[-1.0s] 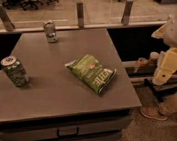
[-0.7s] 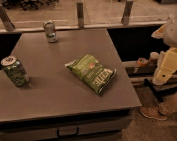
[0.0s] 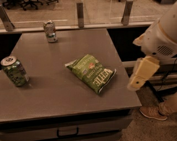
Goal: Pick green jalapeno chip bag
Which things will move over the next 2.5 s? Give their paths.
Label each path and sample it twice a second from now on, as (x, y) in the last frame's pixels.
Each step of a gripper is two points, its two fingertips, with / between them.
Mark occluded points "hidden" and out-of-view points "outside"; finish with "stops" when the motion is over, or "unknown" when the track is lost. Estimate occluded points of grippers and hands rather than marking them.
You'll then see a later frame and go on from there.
green jalapeno chip bag: (91, 73) (91, 73) (91, 73) (90, 72) (88, 70) (86, 67)
robot gripper: (131, 89)/(133, 42) (108, 94)/(113, 51) (97, 95)/(102, 55) (92, 92)/(97, 58) (91, 85)/(95, 59) (90, 77)/(93, 61)

